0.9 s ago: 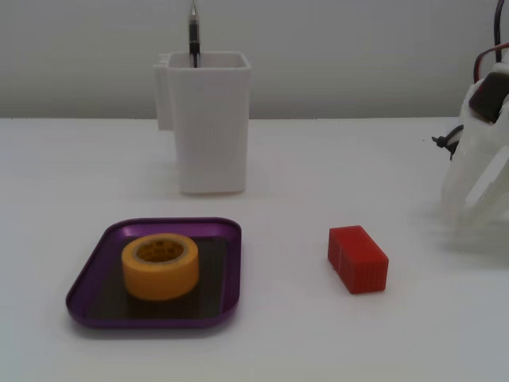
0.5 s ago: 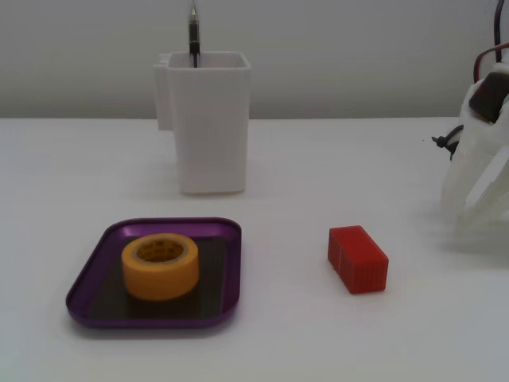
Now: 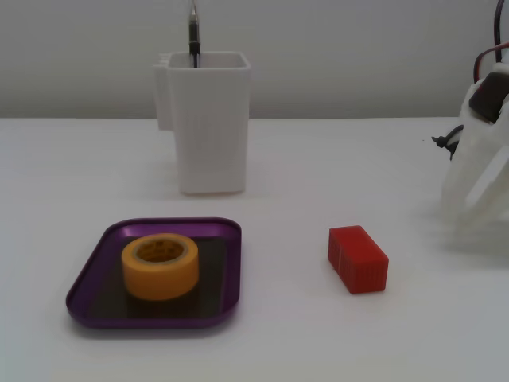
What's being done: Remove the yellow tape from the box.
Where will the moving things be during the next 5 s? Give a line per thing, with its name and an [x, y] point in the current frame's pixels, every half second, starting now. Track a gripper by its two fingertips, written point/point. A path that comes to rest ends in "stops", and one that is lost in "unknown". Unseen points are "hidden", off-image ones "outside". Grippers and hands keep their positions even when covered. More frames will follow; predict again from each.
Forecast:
yellow tape roll: [160, 267] [160, 267] [160, 267] [160, 267] [160, 267] [160, 267] [160, 267] [161, 266] [153, 209] hidden hidden
white robot gripper: [447, 220]/[459, 232] [447, 220]/[459, 232] [443, 219]/[454, 229] [416, 172]/[430, 188] [389, 104]/[414, 128] [265, 147]/[312, 165] [181, 221]/[237, 226] [173, 254]/[220, 260] [170, 202]/[202, 210] outside outside

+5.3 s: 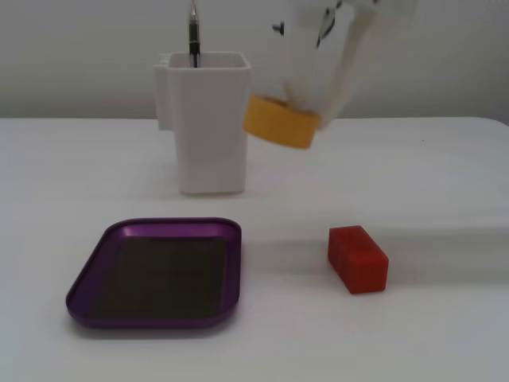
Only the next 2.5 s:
yellow tape roll: [282, 122] [326, 197] [321, 204] [317, 210] stops
white robot gripper: [297, 111]/[321, 128] [340, 190]/[360, 197] [334, 199]/[360, 204] [324, 183]/[359, 190] [320, 102]/[362, 124] [374, 144]/[414, 177]

